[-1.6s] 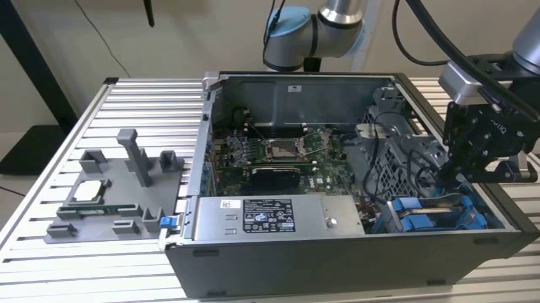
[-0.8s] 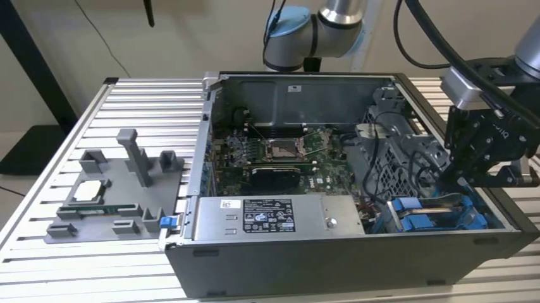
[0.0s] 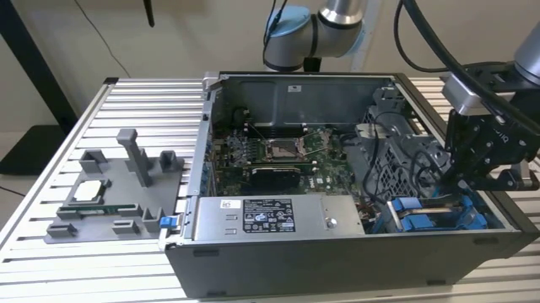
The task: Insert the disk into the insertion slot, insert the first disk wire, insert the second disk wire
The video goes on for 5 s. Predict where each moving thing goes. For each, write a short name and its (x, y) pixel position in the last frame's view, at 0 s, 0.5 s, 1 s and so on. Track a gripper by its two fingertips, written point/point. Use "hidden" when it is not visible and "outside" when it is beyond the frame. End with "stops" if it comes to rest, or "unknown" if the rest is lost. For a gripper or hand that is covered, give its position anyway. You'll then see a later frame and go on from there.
gripper: (450, 186)/(450, 186) (449, 187)/(449, 187) (450, 189)/(450, 189) (450, 191)/(450, 191) (450, 192)/(450, 192) (450, 192)/(450, 192) (449, 193)/(449, 193) (449, 193)/(449, 193) (448, 194)/(448, 194) (448, 195)/(448, 195) (438, 168)/(469, 218)

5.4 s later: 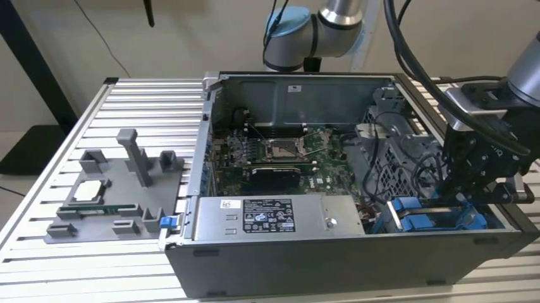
gripper: (438, 168)/(469, 218) (440, 165)/(471, 216) (442, 162)/(474, 213) (443, 160)/(476, 211) (443, 160)/(476, 210) (443, 159)/(476, 210) (444, 159)/(477, 209) (444, 158)/(478, 209) (444, 158)/(478, 209) (445, 158)/(478, 208) (447, 154)/(482, 205)

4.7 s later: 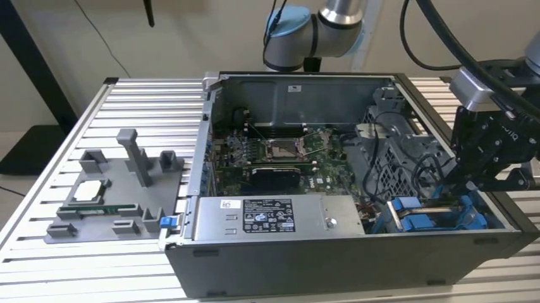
gripper: (445, 157)/(479, 208) (448, 153)/(483, 204) (449, 150)/(484, 201) (449, 145)/(482, 196) (454, 142)/(487, 193) (454, 142)/(488, 193) (456, 142)/(491, 193) (458, 142)/(494, 192) (460, 142)/(497, 192) (464, 141)/(502, 192) (466, 142)/(504, 193)

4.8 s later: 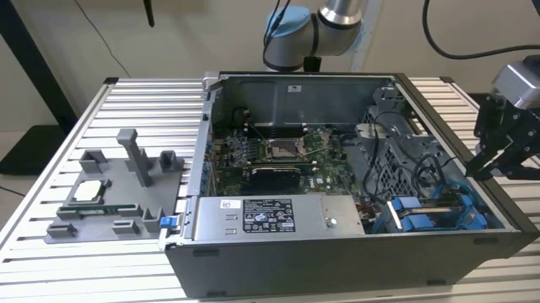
gripper: (466, 142)/(504, 192) (466, 143)/(503, 194) (467, 143)/(501, 194) (467, 143)/(498, 194) (468, 143)/(496, 194) (468, 143)/(496, 193) (468, 142)/(495, 193) (468, 142)/(495, 193) (469, 150)/(490, 188) (476, 170)/(476, 170) (477, 168)/(477, 168)

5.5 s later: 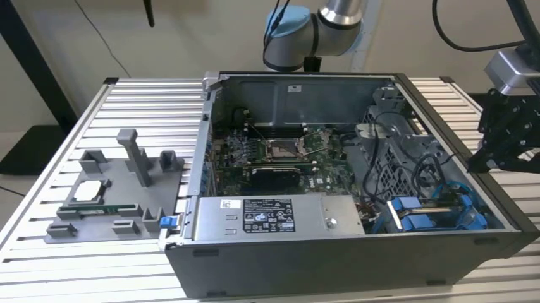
black disk power cable: (435, 167) (435, 165) (433, 164) (431, 163) (428, 163) (426, 162) (423, 162) (421, 164) (419, 166) stops
gripper: (477, 166)/(477, 166) (478, 161)/(478, 161) (475, 158)/(475, 158) (470, 156)/(470, 156) (464, 154)/(464, 154) (457, 153)/(457, 153) (450, 151)/(450, 151) (442, 156)/(442, 156) (441, 162)/(441, 162) (444, 168)/(444, 168) (444, 168)/(444, 168)

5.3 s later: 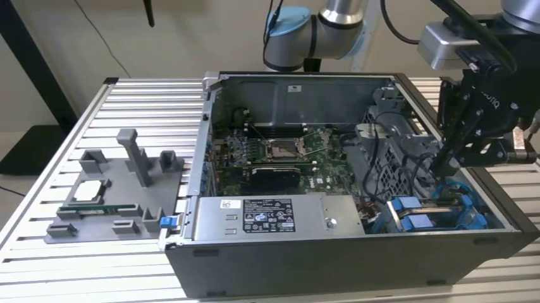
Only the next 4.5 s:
black disk power cable: (419, 169) (419, 171) (418, 173) (417, 175) (417, 176) stops
gripper: (443, 169)/(443, 169) (439, 172)/(439, 172) (436, 176)/(436, 176) (432, 180)/(432, 180) (431, 182)/(431, 182) (430, 183)/(430, 183) (429, 186)/(429, 186) stops

